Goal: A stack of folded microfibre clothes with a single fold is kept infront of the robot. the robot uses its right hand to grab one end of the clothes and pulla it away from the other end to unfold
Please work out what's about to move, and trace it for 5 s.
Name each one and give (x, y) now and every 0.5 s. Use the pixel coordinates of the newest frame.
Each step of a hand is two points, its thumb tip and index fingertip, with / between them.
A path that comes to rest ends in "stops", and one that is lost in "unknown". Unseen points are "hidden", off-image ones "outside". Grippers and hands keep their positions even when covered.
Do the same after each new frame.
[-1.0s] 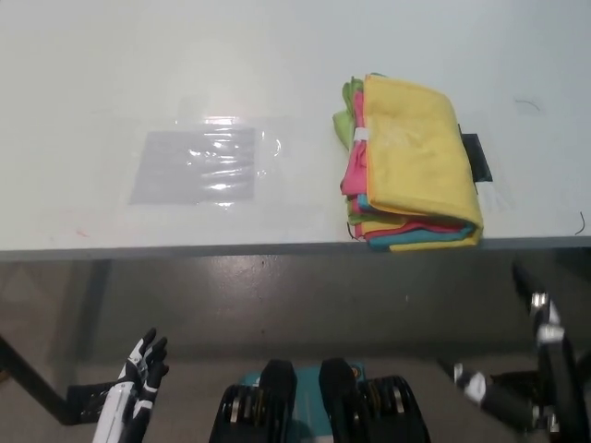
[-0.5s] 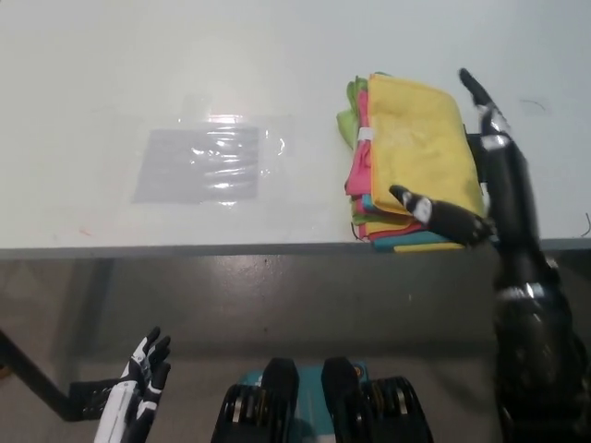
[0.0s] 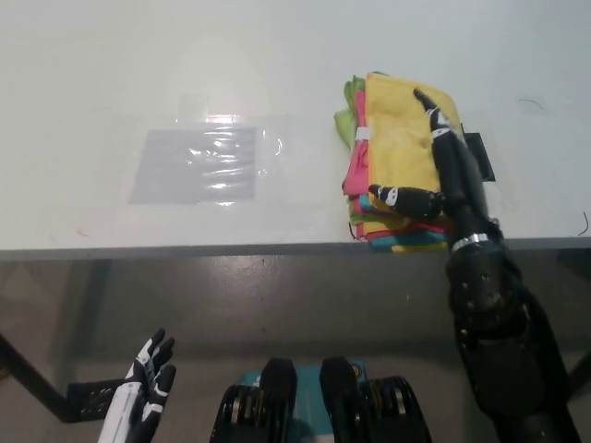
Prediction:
stack of colourful microfibre cloths: (409, 163) (409, 163) (410, 162) (408, 162) (406, 162) (405, 162) (403, 163) (408, 164) (422, 164) (437, 160) (453, 162)
left robot hand: (173, 365)/(163, 329) (179, 365)/(167, 328) (189, 365)/(173, 324) (194, 364)/(177, 323) (202, 361)/(181, 317) (205, 362)/(183, 316) (205, 361)/(184, 316) (205, 358)/(185, 313) (206, 355)/(186, 310) (207, 357)/(186, 313) (202, 365)/(180, 321)
right robot hand: (369, 188)/(415, 90) (372, 191)/(421, 102) (368, 188)/(416, 110) (363, 188)/(410, 112) (356, 184)/(405, 107) (350, 182)/(398, 107) (350, 183)/(387, 119) (379, 162)/(392, 128) (428, 149)/(444, 122) (493, 152)/(519, 128) outside

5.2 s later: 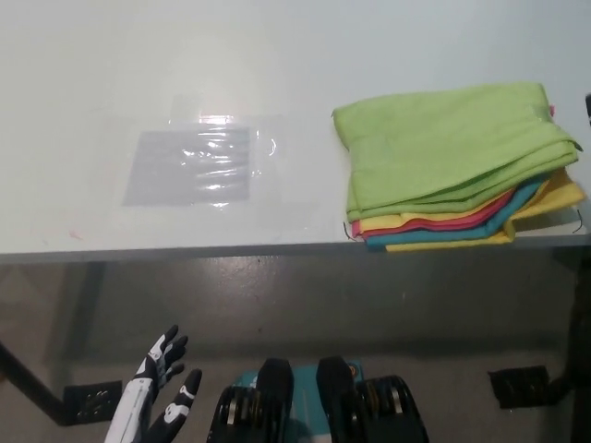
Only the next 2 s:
right robot hand: outside outside outside (453, 393)/(534, 295) (438, 420)/(503, 330)

